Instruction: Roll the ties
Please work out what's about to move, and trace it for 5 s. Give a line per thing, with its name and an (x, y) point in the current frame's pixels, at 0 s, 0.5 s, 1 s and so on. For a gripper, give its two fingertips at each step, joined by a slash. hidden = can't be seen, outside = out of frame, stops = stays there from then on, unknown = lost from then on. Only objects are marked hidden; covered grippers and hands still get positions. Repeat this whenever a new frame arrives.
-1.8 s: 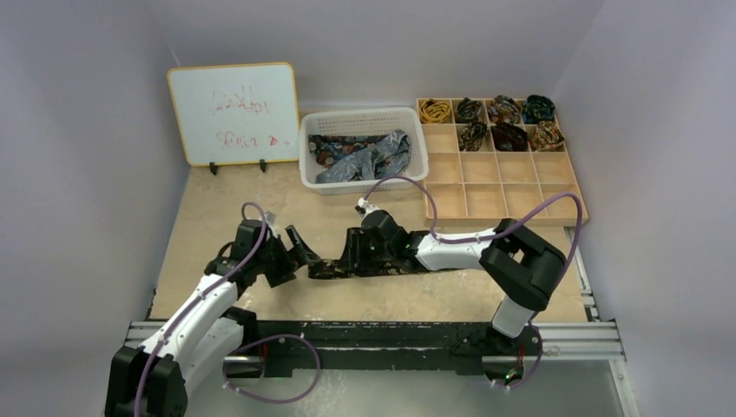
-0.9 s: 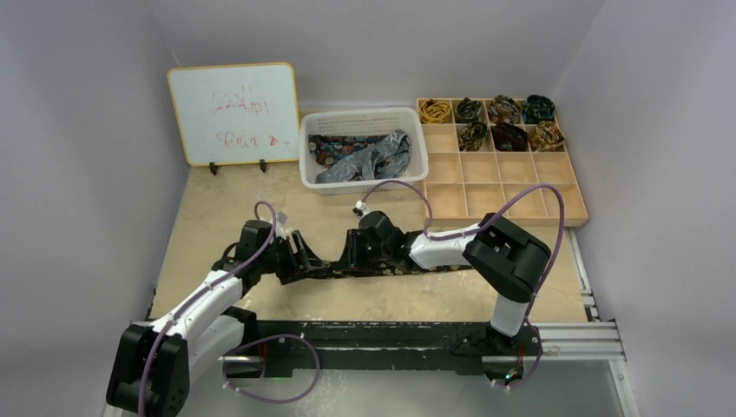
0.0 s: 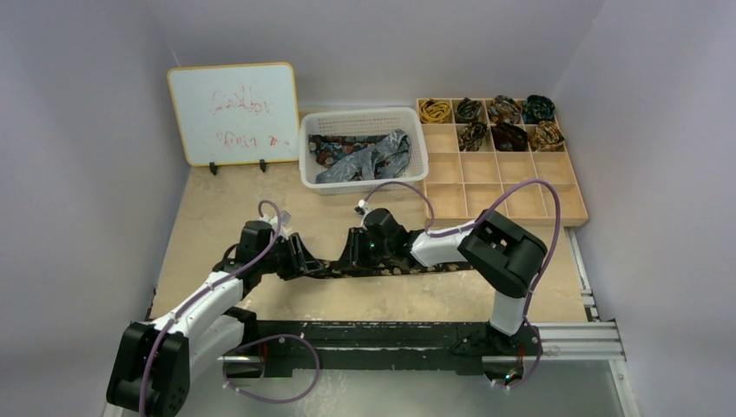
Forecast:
robot's left gripper: (313, 269)/(322, 266) (312, 264)/(318, 261) (309, 262)/(315, 259) (307, 259)/(314, 256) (303, 252)/(310, 251) (307, 250)/(314, 250) (313, 256)/(325, 257) (330, 254)/(351, 259) (341, 247)/(366, 251) (299, 244)/(325, 235) (296, 256)/(316, 242)
robot's right gripper: (336, 267)/(341, 268) (337, 264)/(342, 264) (336, 263)/(340, 263) (337, 254)/(342, 254) (348, 252)/(354, 253) (355, 252)/(362, 253) (368, 245)/(375, 248) (381, 242)/(390, 246) (381, 235)/(396, 242) (359, 237)/(377, 238) (346, 254)/(361, 254)

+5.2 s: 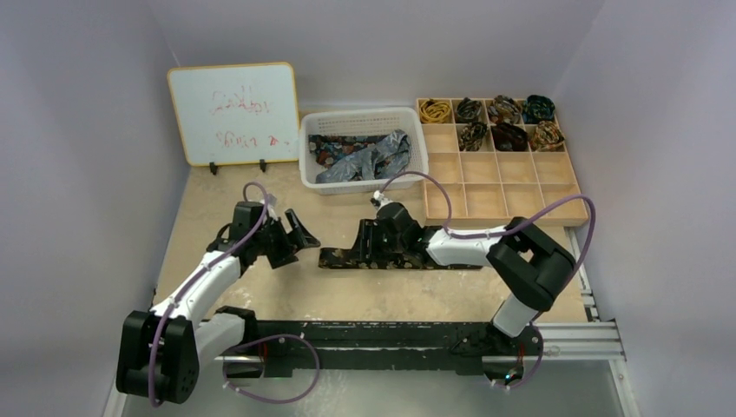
robot's right gripper: (349, 256)/(361, 256) (347, 247)/(364, 244) (337, 248)/(352, 223) (338, 278)/(343, 247) (333, 276)/(335, 249) (335, 268)/(335, 252) (332, 268)/(332, 256) (328, 268)/(331, 246) (355, 232)/(377, 219) (355, 248)/(369, 251) (345, 251)/(355, 253)

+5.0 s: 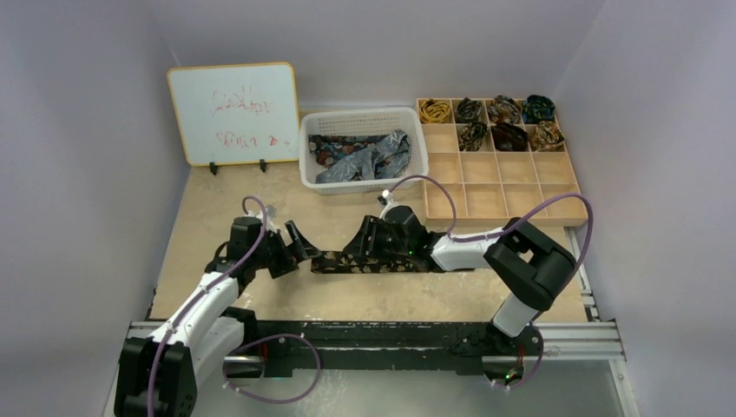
robot's left gripper: (299, 265)/(320, 252) (303, 267)/(322, 255) (307, 268)/(324, 258) (308, 268)/(325, 258) (311, 265)/(326, 257) (318, 265)/(328, 260) (321, 264)/(327, 261) (320, 263)/(325, 260) (317, 264)/(325, 260) (311, 261)/(325, 254) (318, 255)/(324, 253)

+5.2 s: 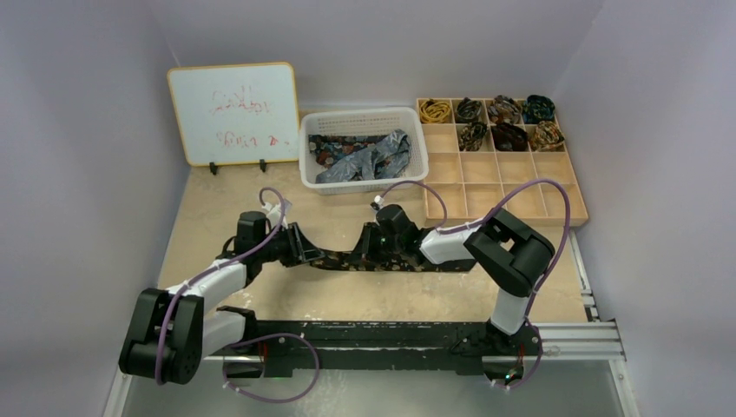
robot's left gripper: (319, 255)/(323, 253) (319, 252)/(324, 250) (314, 249)/(319, 248) (312, 249)/(318, 248) (312, 246)/(317, 245) (315, 244)/(321, 243) (320, 241)/(327, 241) (332, 244)/(339, 245) (344, 246)/(358, 249) (360, 248)/(377, 252) (363, 242)/(386, 246)
robot's right gripper: (348, 260)/(349, 260) (347, 259)/(349, 260) (348, 253)/(350, 254) (342, 250)/(343, 250) (339, 252)/(341, 252) (342, 251)/(343, 251) (361, 239)/(363, 239) (381, 235)/(384, 236) (385, 240)/(390, 242) (391, 237)/(395, 239) (385, 228)/(398, 233)

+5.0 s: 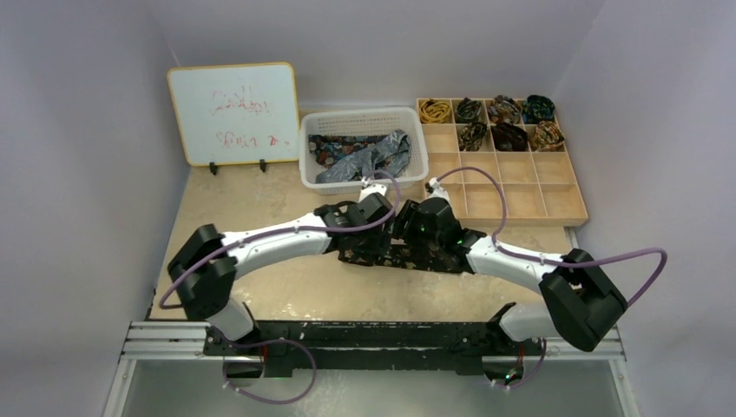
dark floral tie: (403, 257) (404, 258) (405, 258) (406, 259) (398, 262) (390, 266) (382, 269) stops
robot's left gripper: (363, 241)/(386, 245) (301, 230)/(329, 222) (296, 245)/(319, 231) (298, 248)/(320, 235) (298, 250)/(320, 237) (295, 253)/(316, 240) (290, 256)/(312, 242) (291, 263)/(312, 249) (293, 264)/(314, 250) (298, 266)/(318, 253) (300, 265)/(319, 252)
robot's right gripper: (385, 228)/(398, 232) (348, 248)/(366, 226) (351, 262)/(361, 233) (357, 269)/(364, 242) (360, 261)/(363, 244) (343, 277)/(345, 261) (339, 279)/(346, 248) (352, 242)/(373, 241) (351, 260)/(364, 262) (349, 264)/(359, 266) (348, 266)/(355, 267)

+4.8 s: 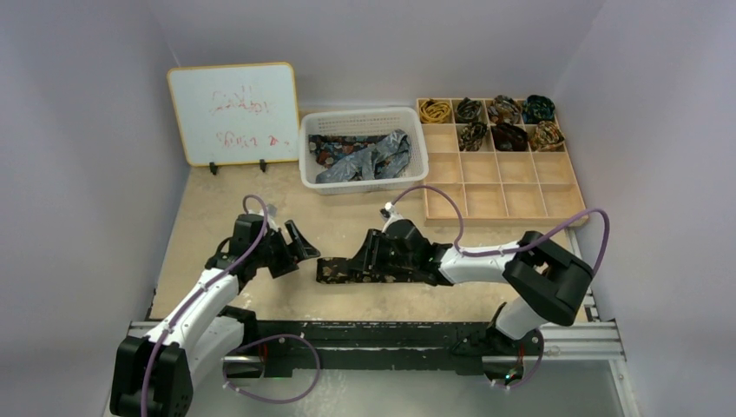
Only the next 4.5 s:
robot's left gripper: (299, 265)/(318, 252) (303, 266)/(321, 255) (308, 268)/(325, 258) (309, 270)/(326, 261) (314, 271)/(329, 262) stops

